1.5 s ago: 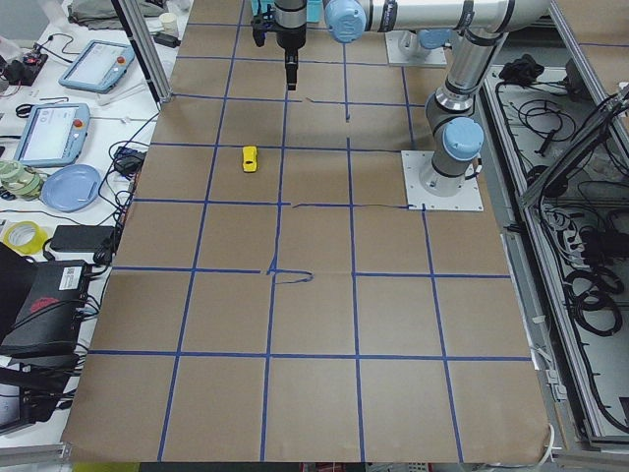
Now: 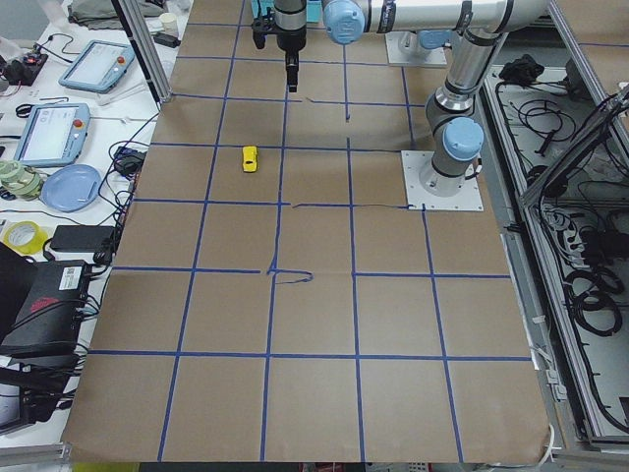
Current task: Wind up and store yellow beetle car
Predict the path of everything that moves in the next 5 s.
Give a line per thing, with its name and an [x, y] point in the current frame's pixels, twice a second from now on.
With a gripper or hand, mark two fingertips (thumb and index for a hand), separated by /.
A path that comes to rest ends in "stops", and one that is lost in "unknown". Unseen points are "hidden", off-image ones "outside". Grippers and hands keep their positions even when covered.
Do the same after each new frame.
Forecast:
robot's left gripper: [293, 92]/[293, 71] [294, 93]/[293, 72] [293, 92]/[293, 71] [294, 93]/[294, 72] [295, 94]/[294, 74] [295, 94]/[295, 74] [296, 94]/[295, 74] [297, 95]/[296, 75] [294, 103]/[291, 82] [293, 117]/[276, 102] [287, 128]/[263, 121]

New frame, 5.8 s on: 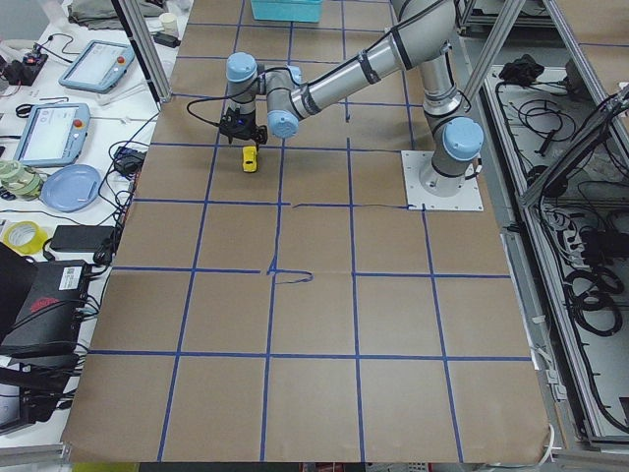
yellow beetle toy car: [250, 158] [250, 158] [249, 158] [248, 158] [248, 158] [250, 152] [254, 144] [255, 140] [253, 145] [252, 151] [250, 158]
robot's left gripper: [259, 148]/[234, 142] [258, 155]/[234, 151] [260, 157]/[236, 155] [262, 159]/[239, 159] [255, 160]/[243, 160] [253, 155]/[241, 155] [258, 140]/[246, 139] [262, 140]/[251, 139] [260, 145]/[249, 144] [259, 151]/[248, 150] [258, 158]/[246, 157]

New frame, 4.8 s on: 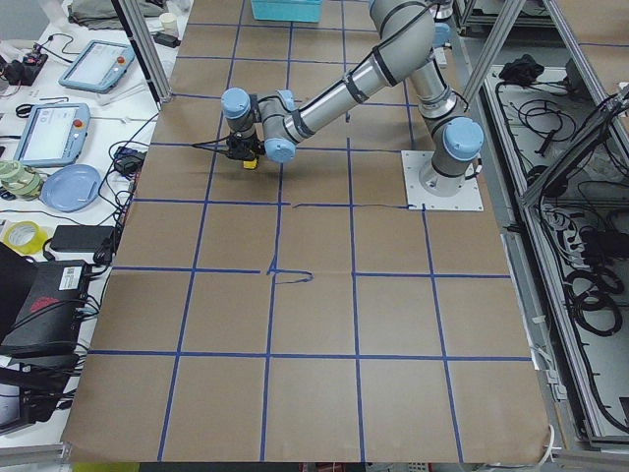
yellow beetle toy car: [251, 156] [250, 161] [249, 166] [250, 166] [252, 162] [256, 149] [266, 114] [275, 79] hidden hidden hidden
robot's left gripper: [258, 156]/[247, 155] [258, 163]/[246, 161] [257, 167]/[245, 166] [257, 172]/[245, 171] [259, 174]/[244, 172] [257, 168]/[240, 165] [255, 151]/[239, 146] [263, 133]/[249, 121] [270, 105]/[262, 84] [281, 98]/[276, 78] [287, 88]/[286, 68]

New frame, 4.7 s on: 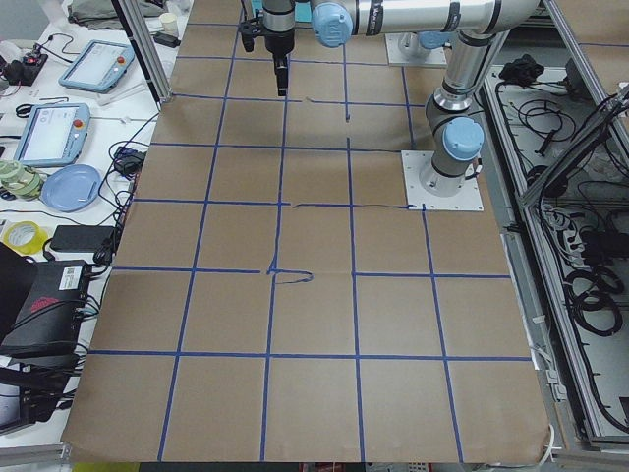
human hand: outside outside outside outside outside outside outside [15, 33]/[19, 30] [24, 42]/[29, 41] [32, 50]/[38, 49] [32, 50]/[38, 49]
robot's left gripper: [283, 95]/[280, 75] [289, 87]/[289, 67] [294, 87]/[294, 68] [295, 87]/[295, 68] [297, 88]/[297, 69] stops
robot's right gripper: outside outside [307, 16]/[298, 2] [309, 38]/[295, 24] [306, 33]/[288, 26] [301, 22]/[282, 18] [300, 23]/[282, 21] [302, 27]/[285, 26] [297, 27]/[288, 27] [289, 14]/[280, 13] outside

